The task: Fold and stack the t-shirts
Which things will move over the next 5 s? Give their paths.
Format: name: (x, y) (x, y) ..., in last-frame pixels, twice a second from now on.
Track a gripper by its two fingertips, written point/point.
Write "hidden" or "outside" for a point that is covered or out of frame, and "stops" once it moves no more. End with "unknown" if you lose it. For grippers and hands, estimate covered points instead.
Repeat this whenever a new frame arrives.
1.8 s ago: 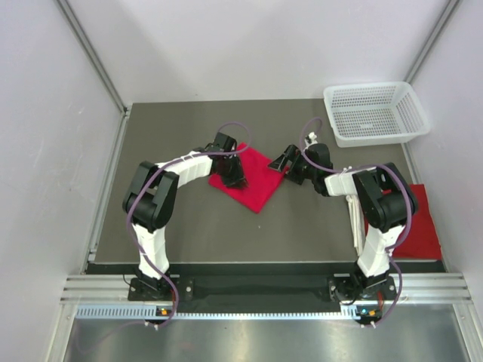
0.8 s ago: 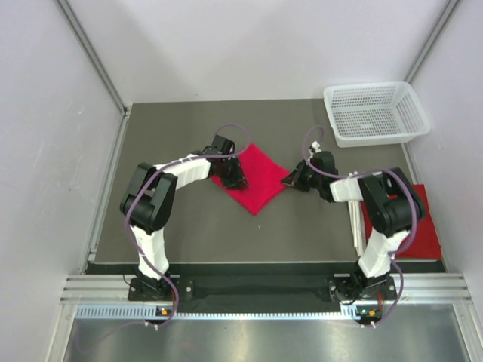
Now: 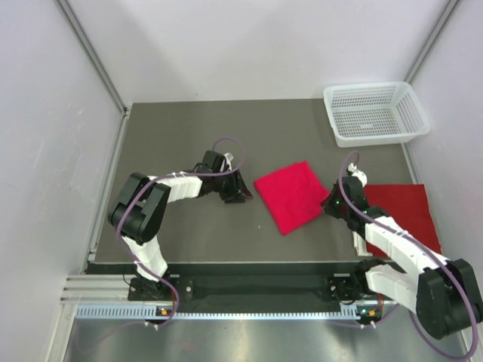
folded bright red t-shirt: (292, 196) (309, 203) (323, 205) (336, 207) (348, 210) (353, 212) (358, 212) (364, 211) (371, 212) (378, 212) (383, 217)
robot's left gripper: (245, 200)/(252, 197) (260, 203)/(267, 200) (277, 202)/(283, 199) (291, 200)/(291, 200) (301, 199)/(301, 199) (305, 199)/(308, 198) (305, 210)/(310, 209) (316, 222)/(321, 220) (306, 225)/(311, 224) (293, 223)/(299, 222) (291, 224)/(297, 224)
robot's right gripper: (324, 204)/(324, 204) (341, 208)/(341, 208) (351, 207)/(351, 207) (368, 206)/(368, 206) (382, 209)/(382, 209) (391, 209)/(391, 209) (384, 200)/(384, 200) (386, 202)/(386, 202) (396, 198)/(396, 198) (410, 196)/(410, 196) (423, 215)/(423, 215)

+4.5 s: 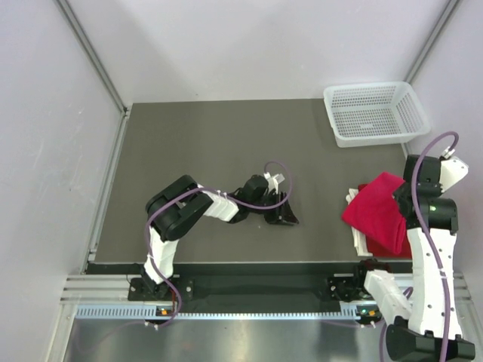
folded bright red t-shirt: (379, 212) (383, 217) (385, 220) (386, 220) (387, 221) (388, 221) (391, 221) (396, 223) (398, 226) stops
robot's left gripper: (292, 223)/(298, 222) (291, 224)/(297, 224) (291, 224)/(297, 223) (306, 220)/(312, 218) (330, 223)/(336, 222) (344, 219)/(350, 218) (352, 213)/(352, 213) (358, 200)/(358, 200) (357, 197)/(357, 197) (339, 195)/(348, 192) (316, 200)/(325, 200)
robot's right gripper: (410, 196)/(410, 196) (423, 217)/(423, 217) (424, 228)/(424, 228) (430, 229)/(430, 229) (431, 232)/(431, 232) (431, 234)/(431, 234) (432, 234)/(432, 234) (437, 242)/(437, 242) (436, 247)/(436, 247) (443, 246)/(444, 259) (429, 218)/(432, 227)

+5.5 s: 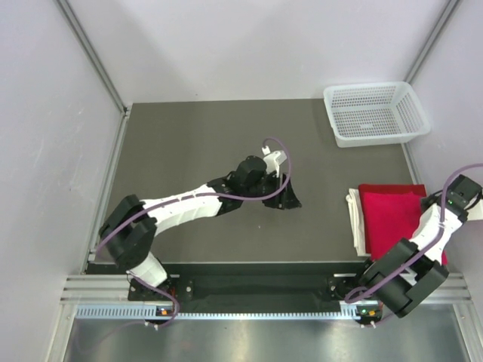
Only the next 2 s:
robot's left gripper: (292, 203)/(301, 205) (265, 190)/(277, 194) (233, 182)/(256, 191) (211, 193)/(233, 202) (202, 193)/(223, 203)
robot's right gripper: (425, 208)/(427, 215) (433, 194)/(437, 206) (368, 169)/(391, 185) (350, 202)/(374, 208) (350, 206)/(375, 211)

